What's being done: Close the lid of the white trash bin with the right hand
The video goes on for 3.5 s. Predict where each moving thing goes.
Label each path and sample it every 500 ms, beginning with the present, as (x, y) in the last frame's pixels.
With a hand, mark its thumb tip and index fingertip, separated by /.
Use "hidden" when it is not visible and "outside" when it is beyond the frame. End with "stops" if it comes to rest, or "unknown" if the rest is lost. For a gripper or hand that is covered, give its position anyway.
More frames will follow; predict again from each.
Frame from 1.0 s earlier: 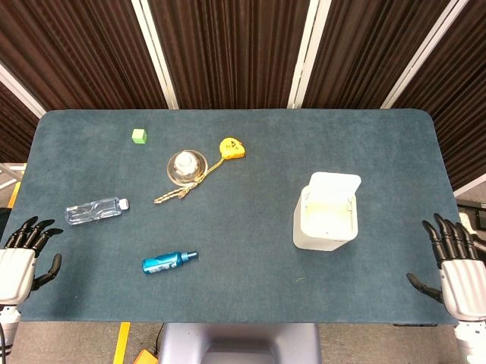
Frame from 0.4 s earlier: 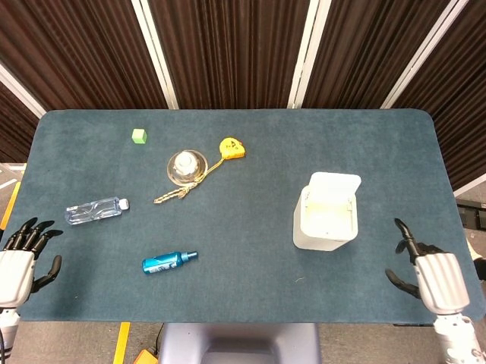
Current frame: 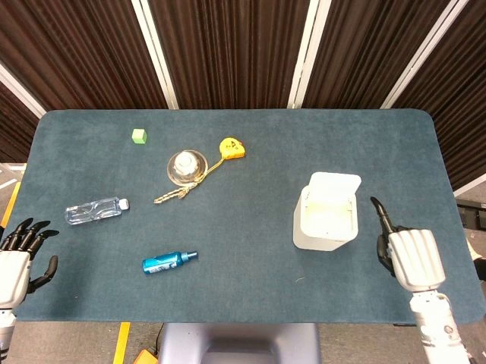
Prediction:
white trash bin lid: (333, 188) (333, 188) (333, 188) (332, 189) (331, 196) (330, 208) (330, 212) (331, 212)
right robot hand: (381, 237)/(372, 198) (361, 215)/(349, 178) (352, 196)/(339, 164) (353, 198)/(341, 170) (355, 211)/(345, 185) (355, 228)/(344, 205) (357, 237)/(345, 217) (359, 238)/(348, 219)

